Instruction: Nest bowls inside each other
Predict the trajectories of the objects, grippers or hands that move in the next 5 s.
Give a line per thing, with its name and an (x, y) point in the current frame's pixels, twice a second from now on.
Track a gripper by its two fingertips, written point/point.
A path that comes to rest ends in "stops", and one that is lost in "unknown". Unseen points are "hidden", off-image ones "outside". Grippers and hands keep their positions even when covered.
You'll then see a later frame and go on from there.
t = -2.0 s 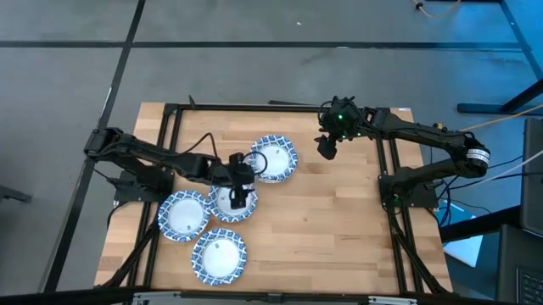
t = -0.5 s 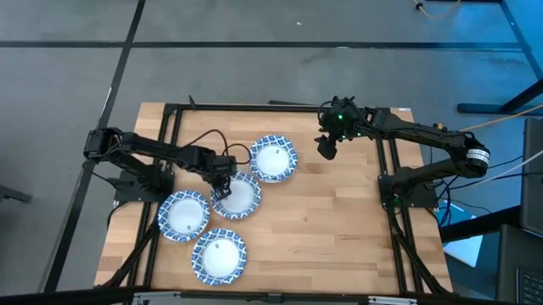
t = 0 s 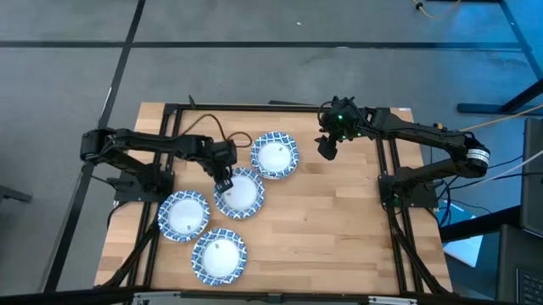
blue patterned paper bowl: (238, 192) (270, 156) (273, 158) (273, 159) (269, 157) stops
blue patterned paper bowl: (219, 257) (219, 257) (219, 257) (219, 257) (219, 257) (219, 257) (219, 257) (220, 256) (221, 255) (221, 253) (254, 231)
robot's left gripper: (227, 178)/(227, 178) (252, 146)/(252, 146) (261, 147)/(261, 147) (258, 148)/(260, 150) (251, 125)/(256, 130) (228, 152)/(230, 157) (221, 184)/(222, 191) (221, 217)/(220, 224) (221, 227)/(220, 234) (222, 227)/(222, 228) (246, 210)/(246, 210)

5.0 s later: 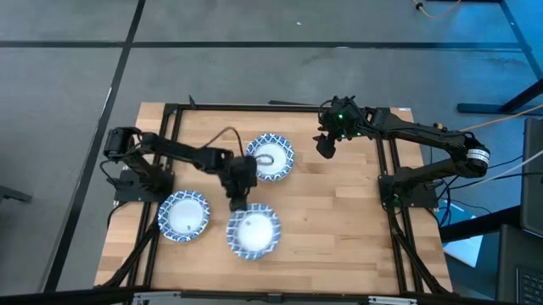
blue patterned paper bowl: (254, 231) (281, 175) (271, 155) stops
blue patterned paper bowl: (184, 216) (184, 216) (184, 216) (184, 216) (184, 216) (184, 216) (184, 216) (184, 216) (184, 216) (189, 222) (222, 220)
robot's left gripper: (246, 210)/(246, 210) (265, 159)/(266, 159) (251, 137)/(251, 137) (251, 142)/(252, 143) (249, 142)/(253, 146) (223, 149)/(224, 156) (225, 170)/(225, 177) (206, 186)/(204, 194) (201, 194)/(198, 201) (199, 197)/(198, 201) (218, 203)/(218, 203)

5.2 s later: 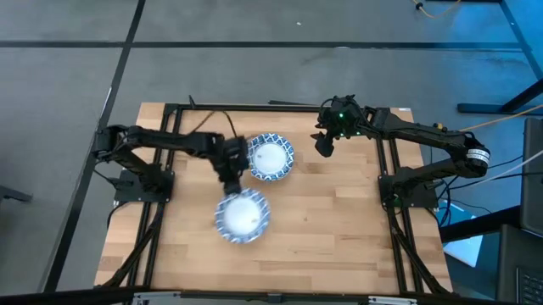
blue patterned paper bowl: (242, 215) (266, 162) (270, 154) (269, 155) stops
robot's left gripper: (239, 193)/(239, 193) (254, 143)/(254, 143) (257, 141)/(257, 141) (256, 140)/(258, 142) (252, 135)/(258, 140) (251, 135)/(257, 139) (252, 136)/(257, 140) (252, 138)/(259, 145) (241, 102)/(247, 113) (222, 97)/(229, 111) (218, 125)/(224, 137)
robot's right gripper: (312, 136)/(316, 127) (312, 136)/(316, 128) (312, 139)/(316, 130) (312, 140)/(316, 131) (313, 140)/(316, 131) (314, 141)/(318, 132) (314, 141)/(317, 132) (314, 141)/(317, 132) (312, 136)/(316, 127) (318, 129)/(321, 119) (328, 143)/(331, 135)

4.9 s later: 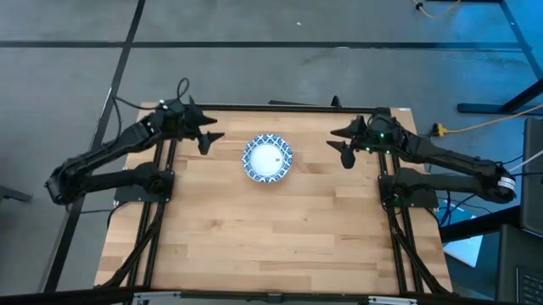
robot's left gripper: (217, 120)/(223, 132) (219, 136)/(226, 147) (215, 146)/(222, 155) (212, 150)/(219, 159) (209, 152)/(217, 160) (207, 153)/(215, 160) (206, 141)/(214, 148) (205, 136)/(213, 144) stops
robot's right gripper: (327, 141)/(330, 132) (329, 154)/(332, 146) (332, 158)/(334, 151) (333, 165)/(335, 158) stops

